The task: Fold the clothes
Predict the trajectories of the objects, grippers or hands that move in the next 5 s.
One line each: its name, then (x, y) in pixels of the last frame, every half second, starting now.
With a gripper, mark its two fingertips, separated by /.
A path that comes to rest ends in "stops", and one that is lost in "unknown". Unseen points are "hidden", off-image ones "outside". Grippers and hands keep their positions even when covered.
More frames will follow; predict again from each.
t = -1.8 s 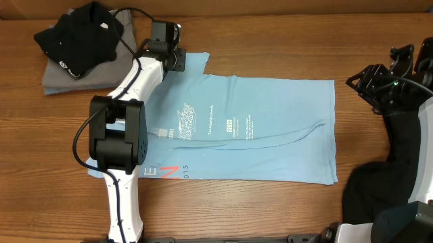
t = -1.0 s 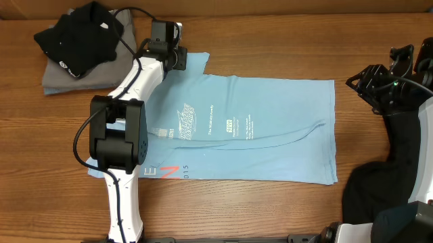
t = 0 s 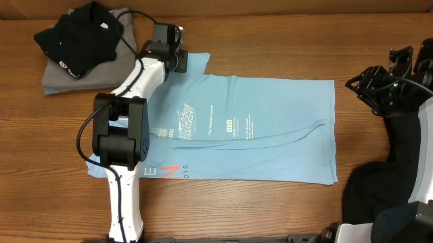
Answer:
light blue T-shirt: (216, 126) (216, 125) (215, 125) (214, 124) (214, 124) (214, 125) (213, 126) (211, 128) (211, 145) (210, 149) (210, 149)
robot's left gripper: (176, 58)/(176, 58) (168, 48)/(168, 48) (157, 45)/(157, 45) (153, 42)/(153, 42) (153, 44)/(153, 44) (152, 44)/(152, 44) (137, 54)/(137, 54) (122, 63)/(123, 63) (111, 112)/(111, 112) (109, 125)/(109, 125) (109, 126)/(110, 126)
robot's right gripper: (346, 85)/(358, 95) (352, 69)/(364, 77) (340, 56)/(352, 63) (327, 79)/(340, 86) (328, 80)/(338, 85) (330, 85)/(330, 85) (347, 81)/(347, 81) (344, 106)/(344, 106) (345, 130)/(346, 130) (341, 158)/(342, 158) (336, 162)/(351, 171)

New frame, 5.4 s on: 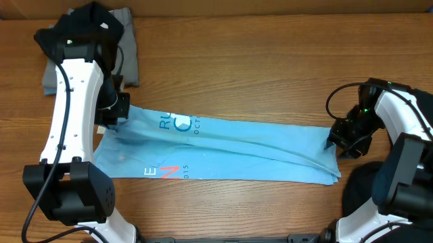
robot's left gripper: (112, 128)/(112, 128) (120, 152)/(121, 152) (118, 152)/(126, 152) (109, 135)/(123, 134) (101, 139)/(103, 138) (93, 146)/(106, 140) (121, 172)/(132, 167) (124, 177)/(130, 174) (120, 174)/(125, 172) (108, 184)/(121, 177) (115, 185)/(116, 185)
robot's right gripper: (326, 150)/(338, 158) (327, 124)/(343, 134) (329, 120)/(346, 131) (329, 119)/(346, 130) (327, 122)/(343, 132) (327, 110)/(345, 121) stops

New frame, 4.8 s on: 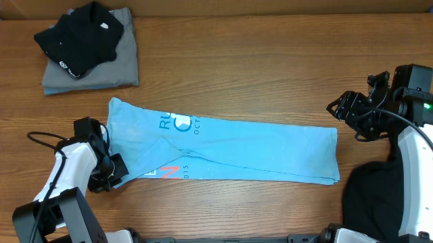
robot's left gripper: (115, 183)/(116, 183) (108, 174)/(112, 172) (111, 185)/(122, 179) (115, 182)/(115, 182) (110, 150)/(110, 150) (114, 126)/(114, 126) (107, 134)/(120, 128) (102, 125)/(116, 119) (118, 125)/(119, 124) (109, 126)/(118, 123) (107, 127)/(114, 123)

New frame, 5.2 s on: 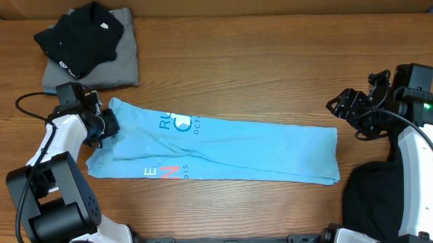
robot's left gripper: (108, 130)/(116, 127) (114, 134)/(114, 134) (109, 128)/(109, 128) (104, 139)/(108, 137) (107, 117)/(107, 117) (114, 103)/(114, 103) (117, 115)/(118, 114) (75, 103)/(96, 94) (101, 122)/(111, 116) (115, 141)/(126, 134) (115, 139)/(126, 133)
robot's right gripper: (327, 106)/(347, 118) (327, 106)/(347, 118) (328, 105)/(347, 117) (328, 104)/(348, 116) (328, 104)/(348, 116) (328, 104)/(348, 116) (328, 102)/(348, 114) (340, 99)/(363, 117) (342, 128)/(360, 147) (328, 147)/(346, 165) (318, 149)/(326, 156)

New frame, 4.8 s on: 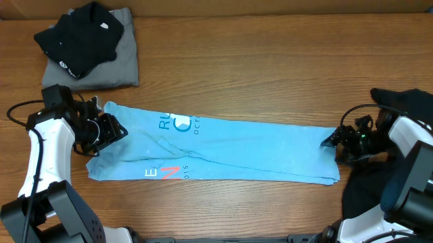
light blue T-shirt: (210, 149) (210, 149) (224, 145) (202, 145) (193, 146) (189, 146) stops
robot's right gripper: (322, 146)/(336, 159) (322, 156)/(323, 157) (333, 133)/(333, 134) (266, 134)/(267, 134) (228, 142)/(228, 142) (213, 142)/(214, 142) (196, 144)/(206, 144) (211, 134)/(222, 136) (219, 147)/(226, 149) (188, 155)/(198, 155) (185, 132)/(199, 131)

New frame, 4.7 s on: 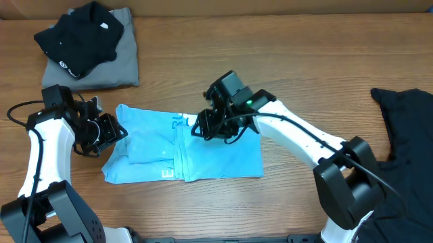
robot's left gripper: (116, 140)/(126, 133) (116, 140)/(126, 133) (116, 139)/(127, 133) (116, 139)/(127, 133) (116, 139)/(127, 132) (107, 145)/(127, 134) (108, 143)/(128, 135) (113, 140)/(130, 135) (117, 146)/(130, 141) (109, 145)/(133, 138) (109, 145)/(126, 136)
robot's right gripper: (192, 133)/(204, 134) (179, 127)/(197, 124) (180, 133)/(195, 125) (186, 136)/(190, 133) (181, 119)/(185, 117) (197, 116)/(212, 110) (218, 103)/(237, 96) (219, 106)/(239, 98) (220, 104)/(241, 96) (221, 105)/(242, 98) (221, 107)/(243, 99)

